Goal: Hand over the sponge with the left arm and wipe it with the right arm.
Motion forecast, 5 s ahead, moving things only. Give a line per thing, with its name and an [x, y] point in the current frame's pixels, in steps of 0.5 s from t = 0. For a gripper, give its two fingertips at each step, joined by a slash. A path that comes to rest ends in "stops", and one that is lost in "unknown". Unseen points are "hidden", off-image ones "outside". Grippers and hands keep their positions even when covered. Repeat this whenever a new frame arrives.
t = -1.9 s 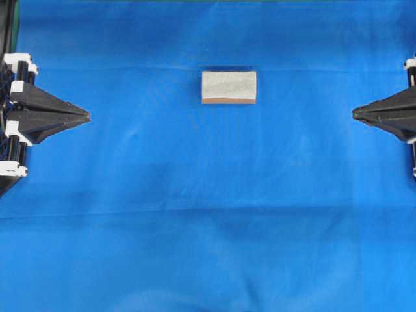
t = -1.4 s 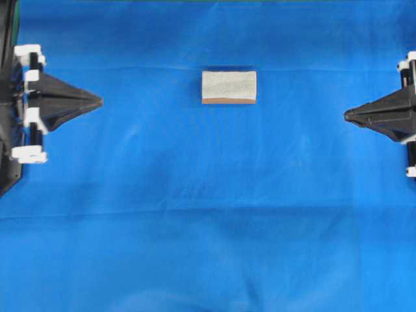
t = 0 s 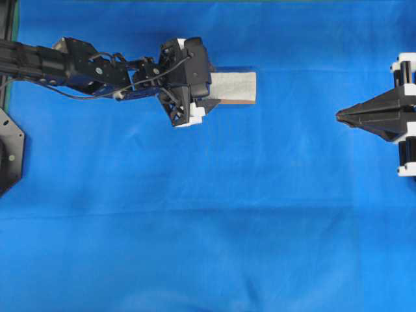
grey and orange sponge: [229, 87] [228, 87] [223, 92] [217, 125] [215, 140] [215, 140] [215, 140] [213, 139] [212, 138] [211, 137] [217, 141]
robot's left gripper: [215, 65]/[221, 106] [214, 78]/[216, 96] [211, 77]/[213, 90] [205, 124]/[205, 139] [202, 130]/[202, 145] [202, 130]/[202, 145] [202, 129]/[202, 144] [202, 128]/[202, 143] [202, 129]/[202, 142] [203, 122]/[203, 148] [171, 110]/[170, 160]
robot's right gripper: [343, 124]/[342, 110] [342, 124]/[342, 110] [341, 125]/[340, 110] [337, 119]/[337, 105] [332, 119]/[332, 105] [280, 148]/[279, 95] [236, 154]/[238, 105] [222, 159]/[226, 113] [223, 151]/[225, 121] [224, 148]/[226, 124] [239, 143]/[240, 119]

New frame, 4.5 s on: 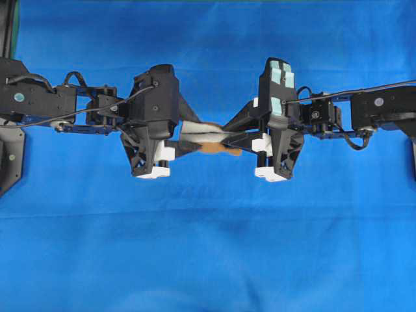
grey and orange sponge: [211, 137] [217, 141] [224, 146] [230, 142] [233, 109] [230, 121] [226, 144] [225, 168] [227, 143] [227, 133] [224, 153]
robot's left gripper: [203, 121]/[203, 149] [171, 110]/[169, 159] [165, 107]/[164, 158] stops
robot's right gripper: [224, 148]/[226, 124] [239, 143]/[240, 119] [240, 151]/[242, 129] [241, 161]/[243, 141] [241, 121]/[245, 102] [243, 93]/[249, 75] [235, 157]/[237, 137] [239, 198]/[239, 178] [238, 157]/[240, 138] [245, 100]/[250, 82] [237, 143]/[240, 125]

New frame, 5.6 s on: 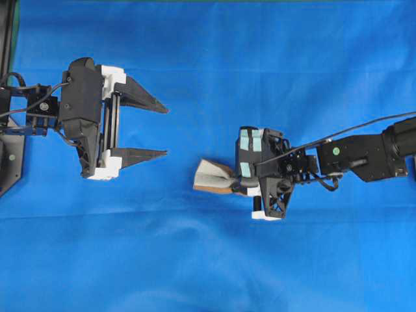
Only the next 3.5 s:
grey and orange sponge: [220, 178] [224, 149] [225, 134] [224, 135] stops
robot's left gripper: [167, 107]/[165, 158] [167, 107]/[165, 158] [167, 107]/[165, 158] [167, 107]/[165, 158] [167, 107]/[165, 158] [167, 107]/[165, 158] [167, 107]/[165, 158] [151, 103]/[148, 155]
robot's right gripper: [235, 197]/[234, 178] [236, 144]/[239, 126] [236, 134]/[239, 116] [236, 139]/[238, 121] [234, 155]/[239, 116] [240, 157]/[243, 113] [256, 152]/[258, 104] [280, 150]/[281, 101]

